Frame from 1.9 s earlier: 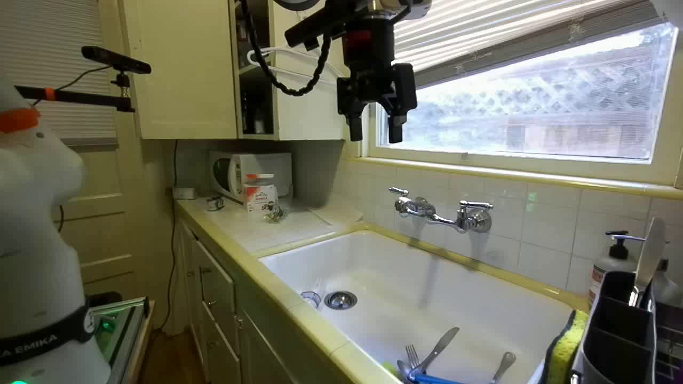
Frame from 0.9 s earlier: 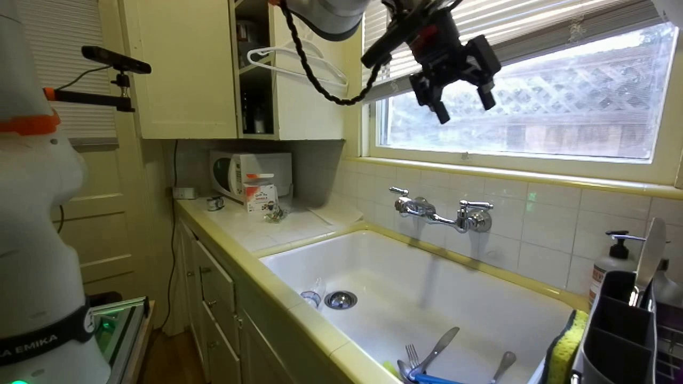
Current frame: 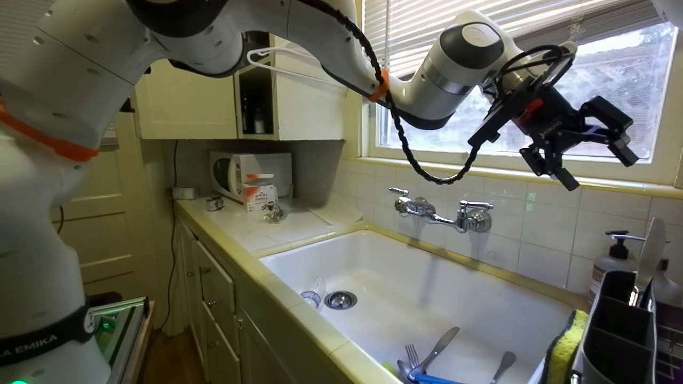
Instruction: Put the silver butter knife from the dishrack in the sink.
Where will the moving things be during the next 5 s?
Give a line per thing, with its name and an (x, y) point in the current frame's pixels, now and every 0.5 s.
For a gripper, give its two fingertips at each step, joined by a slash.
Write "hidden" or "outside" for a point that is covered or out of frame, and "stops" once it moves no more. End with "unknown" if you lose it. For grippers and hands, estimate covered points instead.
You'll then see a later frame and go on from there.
silver butter knife: (646, 265) (646, 265) (646, 265) (646, 265) (646, 265) (646, 266) (647, 268) (648, 271) (646, 270) (631, 249) (589, 209)
gripper: (632, 162)/(577, 187) (632, 190)/(578, 208) (654, 230)/(597, 237) (669, 240)/(609, 248) (672, 240)/(612, 248) outside/(628, 259) outside/(645, 264) outside/(662, 267) (679, 261)/(675, 262) (666, 202)/(665, 203) (631, 137)/(630, 138)

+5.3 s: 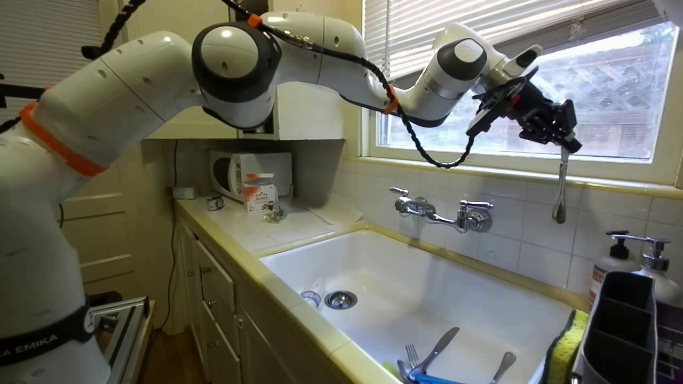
silver butter knife: (561, 182) (518, 247) (455, 317) (430, 347) (427, 353) (428, 354) (430, 356) (434, 355) stops
gripper: (578, 149)/(577, 149) (539, 216)/(538, 216) (475, 288)/(474, 288) (448, 329)/(447, 329) (452, 325)/(451, 324) (449, 331)/(448, 330) (449, 344)/(449, 343) (458, 354)/(443, 341) (478, 344)/(447, 320) (509, 338)/(469, 317) (539, 307)/(495, 295)

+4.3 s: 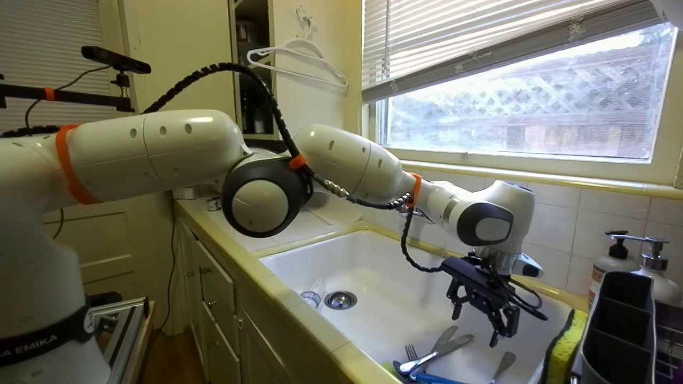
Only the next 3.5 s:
gripper: (490, 346)/(455, 322) (530, 319)/(486, 304) (537, 306)/(493, 293) (535, 280)/(500, 267) (530, 264)/(506, 250) (489, 260)/(467, 249) (426, 275)/(408, 262) (377, 298)/(359, 282)

